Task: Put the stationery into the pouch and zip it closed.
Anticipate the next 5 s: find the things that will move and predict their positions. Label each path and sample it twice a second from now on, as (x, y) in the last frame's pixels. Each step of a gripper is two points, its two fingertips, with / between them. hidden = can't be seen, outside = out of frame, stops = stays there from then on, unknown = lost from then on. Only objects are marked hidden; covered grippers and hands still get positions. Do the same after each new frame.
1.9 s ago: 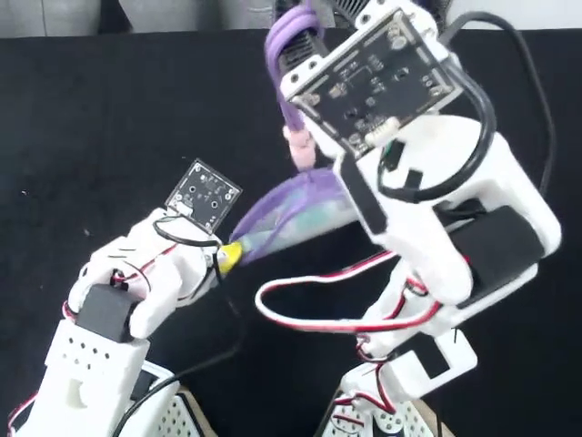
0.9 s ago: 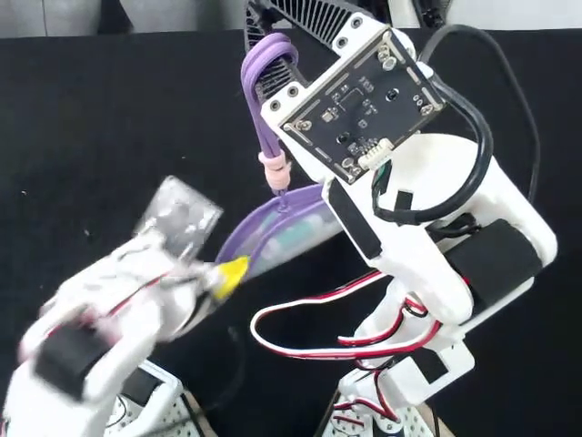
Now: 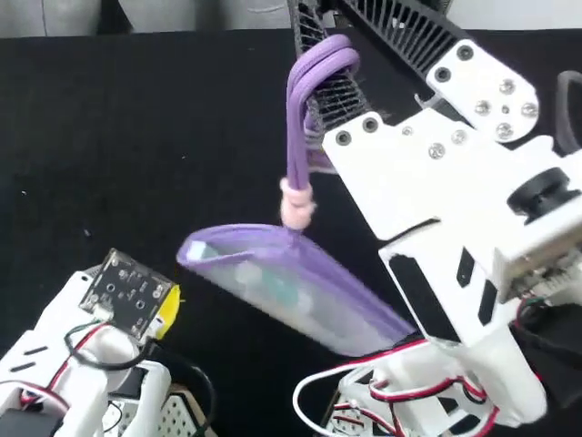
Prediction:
translucent purple zipper pouch: (296, 289) (304, 291) (312, 334) (311, 351) (305, 326) (311, 327) (312, 340) (311, 342) (317, 329) (326, 314) (332, 296)
left gripper: (126, 261)/(179, 286) (129, 253)/(182, 277) (144, 251)/(193, 273) (159, 257)/(206, 282) (167, 274)/(212, 306) (171, 276)/(213, 308) (178, 280)/(207, 323) (183, 286)/(207, 332) (191, 272)/(219, 314) (201, 253)/(233, 291) (206, 240)/(242, 275)
right gripper: (289, 0)/(302, 0) (317, 42)/(329, 32) (358, 86)/(370, 77) (371, 107)/(383, 99) (370, 104)/(382, 96) (403, 115)/(416, 108) (408, 114)/(420, 106) (400, 104)/(412, 96) (440, 78)/(454, 72) (494, 49)/(509, 44) (533, 34)/(549, 30)

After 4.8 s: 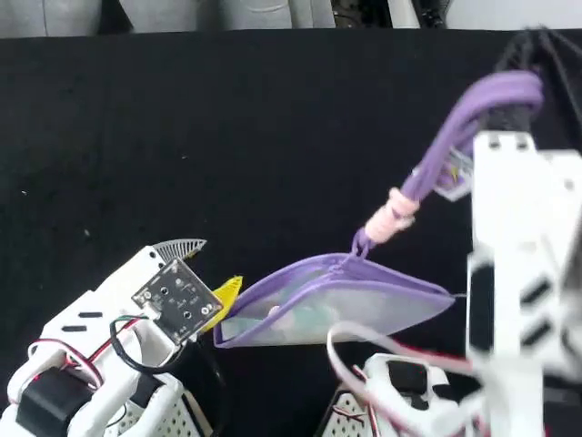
translucent purple zipper pouch: (332, 305) (333, 282) (334, 266) (338, 273) (314, 248) (256, 190) (250, 197) (264, 212) (284, 240) (307, 264) (329, 287)
left gripper: (206, 241)/(242, 277) (204, 238)/(243, 273) (190, 231)/(231, 260) (128, 206)/(169, 205) (91, 191)/(132, 173) (92, 191)/(133, 173) (91, 192)/(132, 174) (90, 193)/(132, 176) (111, 219)/(151, 216) (146, 261)/(184, 282) (181, 303)/(216, 348)
right gripper: (526, 32)/(542, 27) (543, 36)/(559, 33) (542, 36)/(558, 34) (466, 13)/(481, 13) (347, 0)/(360, 0) (197, 0)/(207, 0) (261, 0)/(272, 0) (372, 19)/(385, 16) (408, 37)/(420, 31) (399, 22)/(411, 18) (391, 6)/(403, 5)

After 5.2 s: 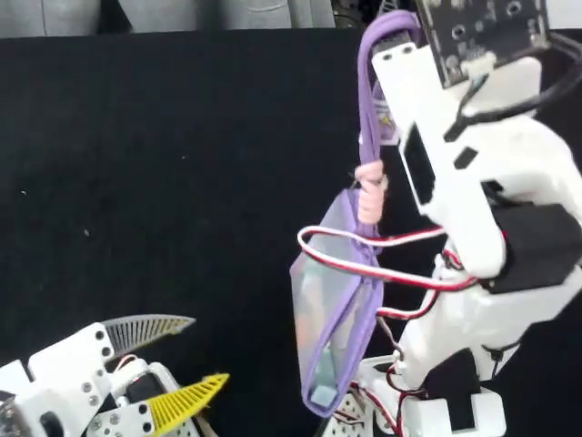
translucent purple zipper pouch: (338, 297) (332, 294) (338, 288) (345, 284) (344, 283) (346, 279) (349, 271) (353, 260) (361, 237) (358, 220) (363, 250)
left gripper: (195, 320)/(229, 375) (237, 316)/(264, 371) (276, 330)/(295, 390) (321, 353)/(335, 416) (352, 366)/(362, 427) (358, 361)/(368, 419) (357, 348)/(369, 405) (357, 326)/(371, 382) (359, 274)/(381, 325) (318, 213)/(355, 256) (278, 184)/(325, 223)
right gripper: (387, 0)/(399, 0) (367, 0)/(378, 0) (374, 0)/(385, 0) (370, 0)/(381, 0) (360, 0)/(371, 0) (356, 0)/(367, 0) (349, 0)/(360, 0) (344, 0)/(355, 0) (344, 0)/(355, 0) (361, 0)/(372, 0) (378, 0)/(389, 0)

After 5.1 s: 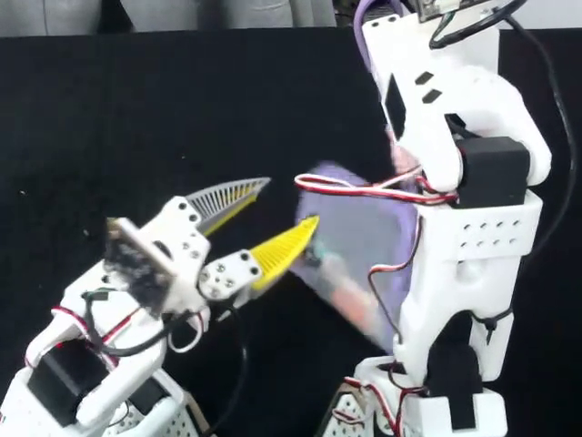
translucent purple zipper pouch: (364, 256) (306, 168) (260, 188) (313, 208) (366, 229) (368, 222) (370, 215) (372, 208) (338, 214) (303, 220) (271, 223)
left gripper: (270, 178)/(319, 217) (298, 269)/(326, 318) (192, 229)/(245, 266) (168, 201)/(220, 222) (145, 173)/(195, 178) (165, 178)/(213, 186) (185, 183)/(231, 195) (205, 188)/(249, 203) (207, 188)/(250, 204) (209, 188)/(252, 205) (198, 186)/(241, 200)
right gripper: (382, 0)/(393, 0) (312, 0)/(322, 0) (297, 36)/(306, 30) (336, 84)/(345, 79) (375, 132)/(384, 128) (409, 152)/(417, 149) (443, 173)/(451, 170) (477, 193)/(485, 190) (436, 214)/(444, 211) (396, 235)/(404, 233) (386, 246)/(394, 243)

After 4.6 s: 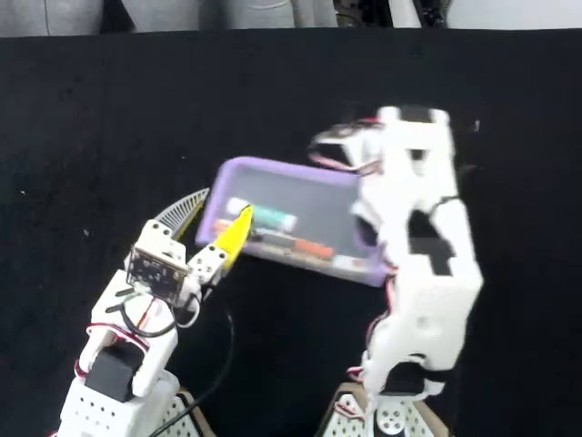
translucent purple zipper pouch: (296, 221) (265, 223) (233, 225) (210, 229) (138, 220) (100, 212) (100, 212) (100, 212) (98, 211) (93, 211) (83, 199)
left gripper: (209, 188)/(252, 205) (196, 185)/(239, 199) (182, 181)/(226, 193) (116, 183)/(158, 184) (29, 210)/(59, 192) outside outside outside outside outside outside
right gripper: (387, 239)/(396, 237) (386, 247)/(394, 244) (384, 255)/(393, 251) (321, 282)/(333, 272) (236, 285)/(245, 267) (199, 255)/(207, 233) (199, 216)/(209, 193) (184, 232)/(190, 197) (173, 229)/(170, 182) (154, 222)/(147, 192) (123, 192)/(121, 180)

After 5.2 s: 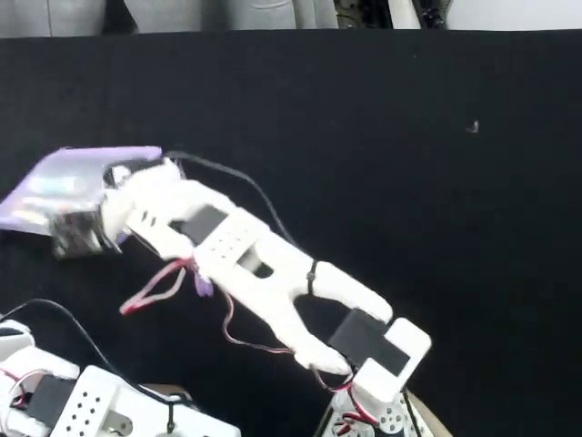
translucent purple zipper pouch: (80, 192) (96, 172) (146, 145) (178, 125) (174, 115) (165, 93) (173, 82) (175, 86) (176, 87) (176, 91) (175, 97)
left gripper: outside outside outside outside (73, 241)/(120, 238) (191, 240)/(232, 249) (206, 210)/(246, 215) (217, 207)/(258, 213) (226, 213)/(267, 220) (240, 221)/(272, 229) (248, 227)/(275, 234)
right gripper: (107, 177)/(108, 168) (80, 148)/(85, 144) (135, 109)/(141, 103) (168, 82)/(174, 76) (158, 75)/(165, 69) (154, 52)/(161, 46) (165, 38)/(172, 32) (166, 34)/(173, 28) (167, 35)/(174, 29) stops

